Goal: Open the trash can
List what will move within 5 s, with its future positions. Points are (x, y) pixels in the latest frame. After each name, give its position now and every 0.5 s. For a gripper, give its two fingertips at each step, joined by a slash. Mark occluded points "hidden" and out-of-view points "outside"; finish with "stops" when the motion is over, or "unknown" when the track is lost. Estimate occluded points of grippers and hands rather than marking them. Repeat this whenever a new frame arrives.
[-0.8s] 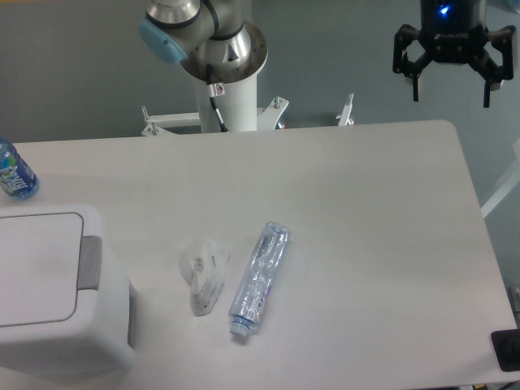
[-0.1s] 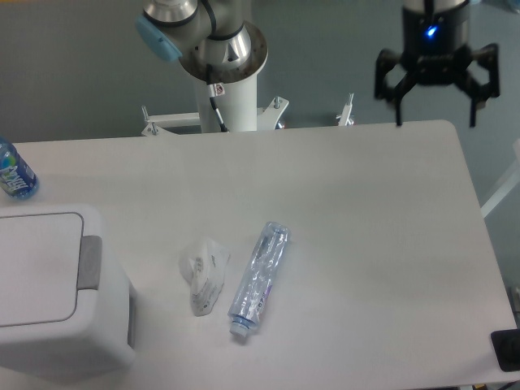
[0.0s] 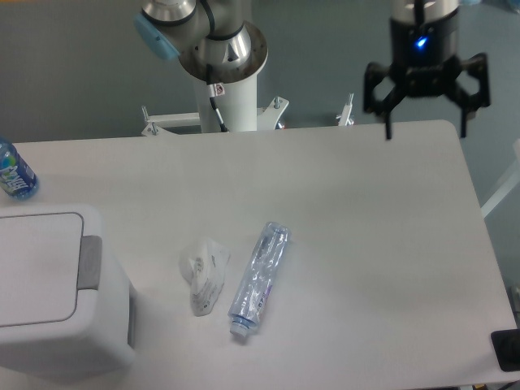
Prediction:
gripper: (469, 132)/(401, 135) (392, 180)/(326, 189) (285, 224)/(221, 236) (218, 251)/(151, 261) (183, 255)/(116, 261) (175, 258)/(109, 265) (173, 260)/(106, 267) (170, 263)/(104, 271) (169, 264)/(103, 271) (169, 266)/(104, 273) (200, 260)/(131, 269)

